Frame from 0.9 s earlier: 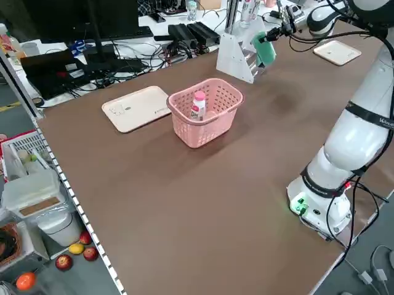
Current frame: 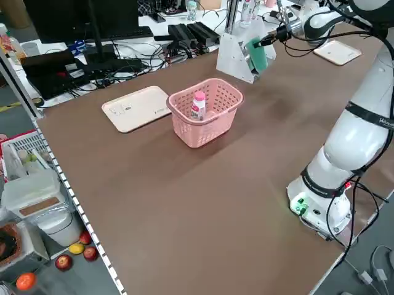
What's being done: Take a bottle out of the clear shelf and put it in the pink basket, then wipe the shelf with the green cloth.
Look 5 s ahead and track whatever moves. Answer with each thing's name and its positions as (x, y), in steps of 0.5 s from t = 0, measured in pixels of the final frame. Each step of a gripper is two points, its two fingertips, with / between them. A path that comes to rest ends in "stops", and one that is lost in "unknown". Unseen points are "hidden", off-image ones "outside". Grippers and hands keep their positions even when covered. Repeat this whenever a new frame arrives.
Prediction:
green cloth: (257, 54) (258, 53) (259, 53) (260, 52) (262, 50) (264, 49) (262, 44) (274, 35) (294, 25) (313, 16) (330, 15)
robot's right gripper: (254, 46)/(254, 46) (254, 46)/(254, 46) (255, 45)/(255, 45) (259, 42)/(259, 42) (263, 41)/(263, 41) (261, 41)/(261, 41) (259, 36)/(259, 36) (265, 24)/(265, 24) (290, 16)/(290, 16) (312, 10)/(313, 10) (330, 10)/(330, 9)

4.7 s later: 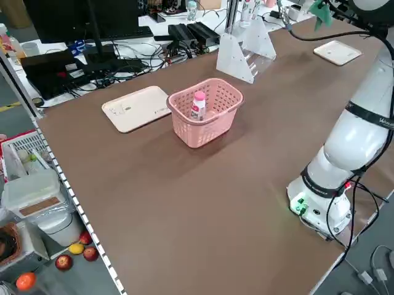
green cloth: (321, 13) (336, 16) (349, 20) (349, 29) (349, 38) (348, 44) (346, 45) stops
robot's right gripper: (318, 8)/(318, 8) (340, 11)/(340, 11) (347, 15)/(348, 15) (348, 31)/(348, 31) (347, 35)/(347, 35) (349, 38)/(350, 37) (349, 36)/(353, 36) (341, 23)/(343, 24) (338, 3)/(335, 5) outside outside

